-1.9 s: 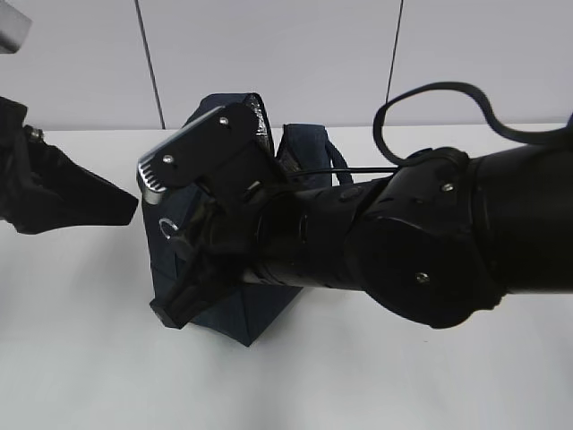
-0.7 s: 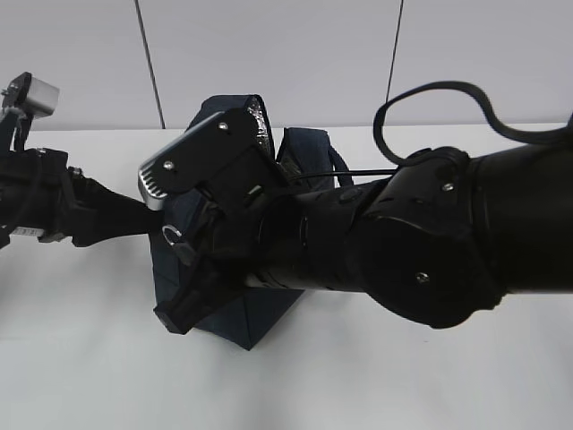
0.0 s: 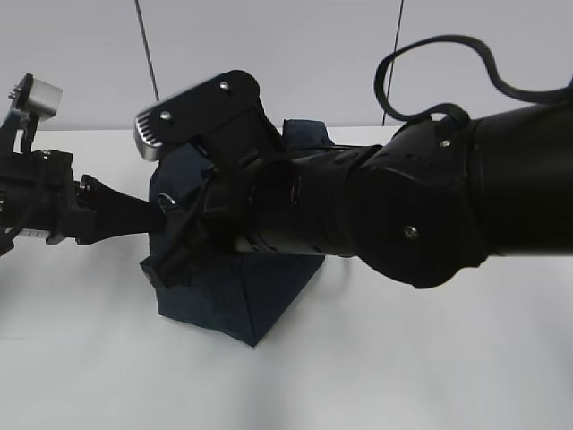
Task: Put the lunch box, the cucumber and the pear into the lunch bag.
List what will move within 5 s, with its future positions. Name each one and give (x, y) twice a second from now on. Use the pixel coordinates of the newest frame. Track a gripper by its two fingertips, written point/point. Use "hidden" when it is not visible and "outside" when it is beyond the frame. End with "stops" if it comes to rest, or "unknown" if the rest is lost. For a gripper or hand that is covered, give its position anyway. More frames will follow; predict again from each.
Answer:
dark blue lunch bag: (240, 222) (240, 222) (240, 222) (243, 224) (247, 229) (256, 234) (264, 238) (263, 238) (256, 235) stops
robot's left gripper: (167, 221)/(167, 221) (167, 227)/(167, 227) (167, 230)/(167, 230) (167, 235)/(167, 235) (166, 247)/(166, 247) (167, 243)/(167, 243) (172, 224)/(172, 224) (207, 105)/(211, 105) (224, 122)/(242, 118) (230, 156)/(249, 154) (239, 161)/(239, 161)
robot's right gripper: (177, 215)/(177, 215) (212, 186)/(212, 186) (207, 147)/(207, 147) (260, 98)/(260, 98) (295, 79)/(295, 79) (309, 113)/(309, 113) (323, 138)/(323, 138) (318, 120)/(318, 120) (283, 103)/(283, 103) (278, 99)/(278, 99) (278, 94)/(278, 94)

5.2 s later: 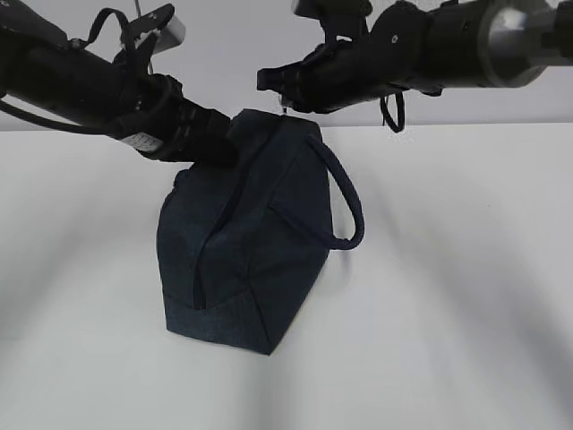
robot's left gripper: (239, 161)/(239, 161) (238, 159)/(239, 159) (233, 147)/(233, 147) (233, 146)/(234, 146) (226, 150)/(245, 149) (127, 135)/(147, 138) (24, 179)/(48, 184) outside outside stops
robot's right gripper: (291, 97)/(291, 97) (306, 128)/(306, 128) (299, 144)/(299, 144) (295, 153)/(296, 153) (271, 97)/(301, 101) (294, 110)/(325, 108) (413, 151)/(454, 143) outside outside stops

